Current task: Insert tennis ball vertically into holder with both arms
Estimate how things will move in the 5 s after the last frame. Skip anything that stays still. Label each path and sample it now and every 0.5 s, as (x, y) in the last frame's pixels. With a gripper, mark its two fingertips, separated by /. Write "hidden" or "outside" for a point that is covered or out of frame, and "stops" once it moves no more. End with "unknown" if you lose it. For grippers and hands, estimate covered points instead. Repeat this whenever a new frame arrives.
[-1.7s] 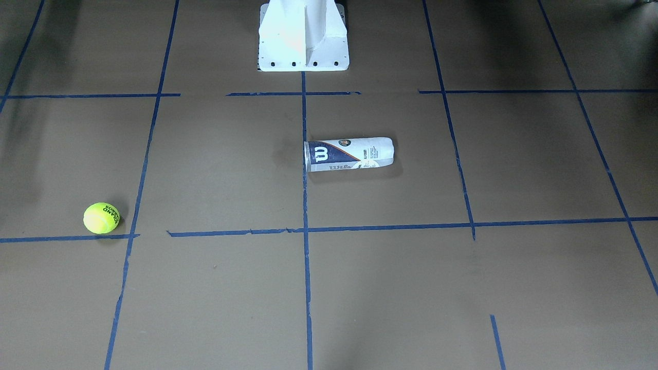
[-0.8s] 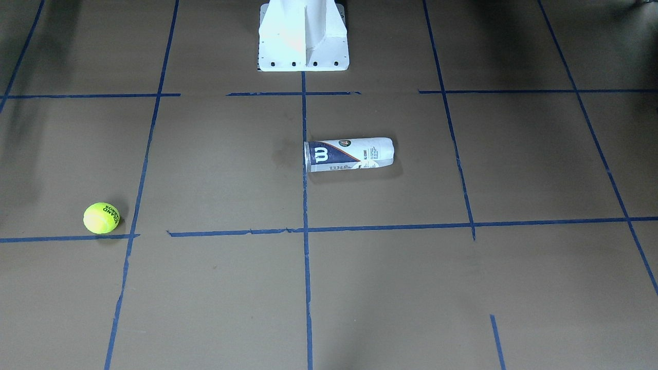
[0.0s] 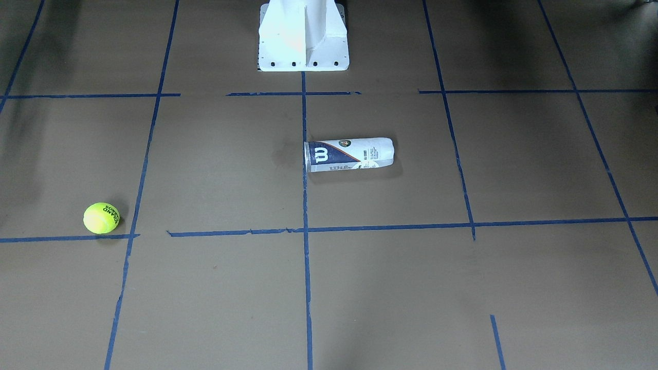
robot's left gripper: outside/(657, 112) outside/(628, 110) (586, 138)/(557, 112) (522, 140)/(500, 107) (447, 142)/(428, 107) (368, 136)/(354, 104) (326, 138)/(317, 110) (321, 155)/(318, 129) (316, 158)/(315, 133) (316, 158)/(313, 134) (313, 160)/(310, 137)

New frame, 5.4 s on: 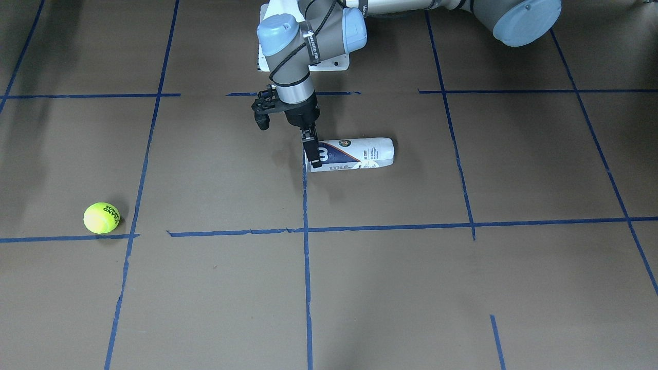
clear tennis ball can: (350, 154) (350, 154) (348, 154) (346, 153) (330, 144) (304, 128) (279, 113) (278, 118) (284, 125) (294, 130) (295, 129)
robot's left gripper: (318, 167)/(315, 144) (325, 170)/(321, 148) (324, 171)/(321, 149) (325, 170)/(322, 152) (306, 155)/(302, 138) (277, 135)/(268, 117) (270, 119)/(255, 98) (272, 121)/(258, 97) (287, 136)/(273, 112) (296, 138)/(281, 114) (295, 137)/(281, 113)
robot's right gripper: outside outside outside outside outside outside (17, 155)/outside (57, 171)/(14, 175) (83, 180)/(40, 184) (89, 186)/(47, 188) (103, 194)/(62, 196)

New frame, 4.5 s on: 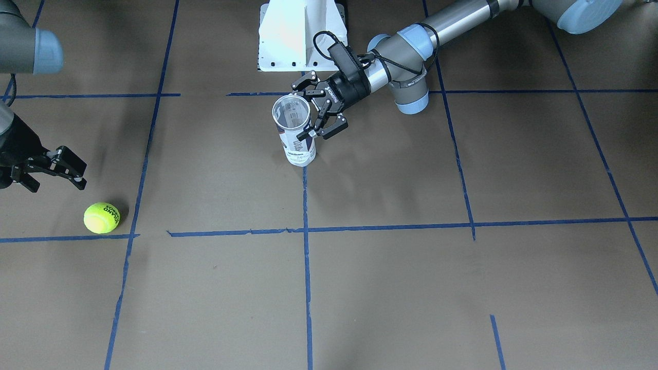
yellow tennis ball: (102, 218) (102, 218) (101, 218) (100, 219) (102, 218) (109, 213) (160, 175) (217, 131) (256, 103) (276, 93) (284, 94)
robot's left gripper: (296, 138)/(281, 114) (295, 137)/(281, 113) (295, 136)/(280, 112) (295, 136)/(280, 112) (295, 136)/(280, 111) (290, 131)/(277, 106) (289, 127)/(275, 102) (291, 128)/(277, 103) (295, 131)/(280, 106) (298, 134)/(283, 110) (299, 135)/(284, 111)
robot's right gripper: (90, 186)/(47, 189) (105, 196)/(65, 198) (119, 208)/(79, 210) (129, 209)/(90, 210) (122, 216)/(94, 219) (135, 208)/(107, 211) (183, 170)/(157, 173) (243, 128)/(217, 133) (284, 96)/(257, 101) (302, 85)/(276, 90) (312, 85)/(286, 91)

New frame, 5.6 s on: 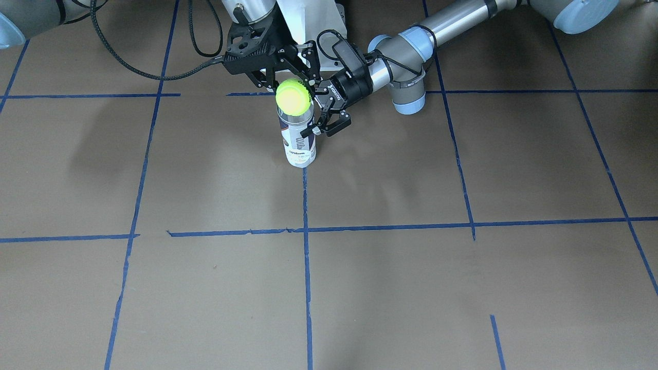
yellow tennis ball: (293, 97) (296, 120) (298, 143) (299, 151) stops
robot's right gripper: (313, 95)/(287, 100) (320, 93)/(280, 100) (270, 115)/(231, 119) (154, 166)/(111, 167) (34, 221)/outside outside outside outside outside outside (9, 259)/outside

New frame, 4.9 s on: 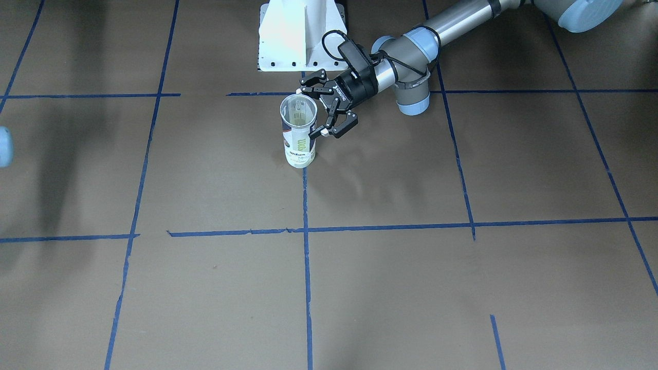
yellow tennis ball: hidden (134, 152) (183, 129) (260, 93) (281, 91) (290, 101) (294, 118) (298, 134) stops
robot's left gripper: (308, 137)/(289, 107) (308, 138)/(289, 108) (307, 136)/(288, 106) (307, 133)/(288, 103) (308, 129)/(289, 98) (314, 126)/(295, 95) (313, 122)/(294, 91) (317, 123)/(298, 91) (335, 110)/(316, 79) (361, 124)/(337, 93) (409, 186)/(375, 161)
robot's right gripper: outside (113, 192)/(80, 192) (234, 112)/(204, 110) (283, 97)/(254, 96) (305, 96)/(276, 95) (312, 99)/(283, 98) (320, 107)/(291, 107) (325, 103)/(285, 103) (308, 108)/(266, 108) (205, 145)/(161, 144) (76, 181)/(23, 182)

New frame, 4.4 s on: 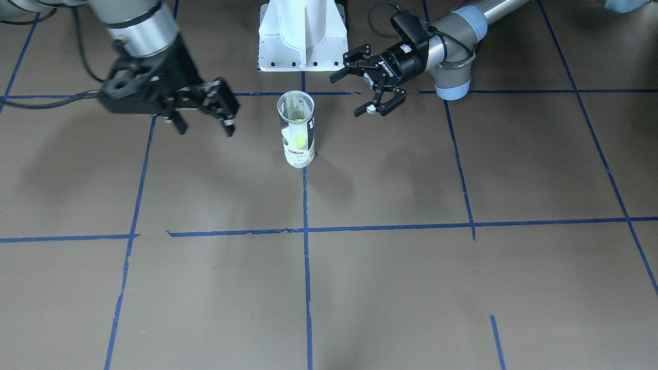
robot's left gripper: (353, 115)/(331, 84) (393, 168)/(362, 142) (480, 228)/(438, 208) (609, 241)/(557, 229) outside/(639, 202) outside/(637, 156) outside/(649, 139) outside/(657, 125) outside outside outside
robot's right gripper: (235, 134)/(192, 133) (105, 173)/(55, 172) outside outside outside outside outside outside outside outside outside

